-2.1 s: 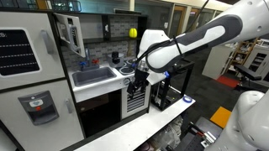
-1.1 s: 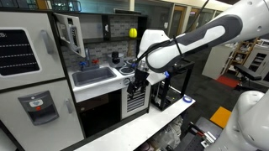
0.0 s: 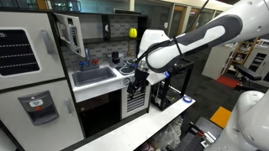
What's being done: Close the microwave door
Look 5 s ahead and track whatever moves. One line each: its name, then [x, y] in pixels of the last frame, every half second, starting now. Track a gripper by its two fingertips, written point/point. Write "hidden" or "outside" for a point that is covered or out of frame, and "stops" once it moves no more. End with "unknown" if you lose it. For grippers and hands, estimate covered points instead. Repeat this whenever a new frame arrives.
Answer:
gripper: [141, 92]/[131, 97] [141, 92]/[131, 97] [141, 92]/[131, 97] [141, 92]/[131, 97] [141, 92]/[131, 97] [141, 92]/[131, 97] [141, 92]/[131, 97] [138, 83]/[128, 89] [125, 63]/[116, 68] [114, 47]/[103, 53] [104, 33]/[92, 38]

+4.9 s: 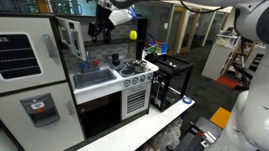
gripper: [106, 36]/[95, 41] [101, 30]/[87, 35] [100, 38]/[85, 42] [104, 43]/[88, 49] [100, 46]/[82, 55] [88, 57]/[68, 68] [86, 54]/[67, 65] [84, 48]/[64, 59] [89, 45]/[71, 56] [103, 41]/[86, 51] [112, 39]/[96, 49]

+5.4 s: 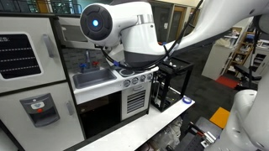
gripper: [122, 34]/[107, 43] [124, 35]/[111, 42] [123, 34]/[111, 42] [122, 33]/[111, 42] [122, 36]/[110, 45] [116, 41]/[102, 50] [115, 39]/[101, 50] [119, 37]/[107, 47] [126, 34]/[113, 43] [124, 43]/[111, 50] [117, 45]/[102, 54]

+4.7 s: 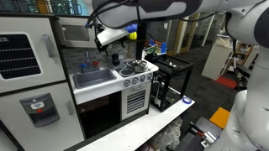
gripper: [122, 46]/[108, 54] [112, 43]/[98, 52] [99, 41]/[86, 50] [101, 37]/[90, 46] [101, 30]/[89, 39] [103, 29]/[92, 37] [103, 29]/[92, 37] [103, 29]/[91, 37] [103, 31]/[91, 38] [103, 31]/[91, 38] [100, 33]/[88, 40]

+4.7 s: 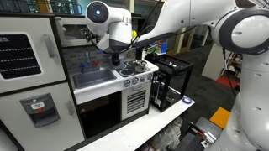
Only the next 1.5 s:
gripper: [103, 31]/[91, 38] [96, 38]/[83, 45] [109, 41]/[96, 48] [130, 34]/[116, 38]

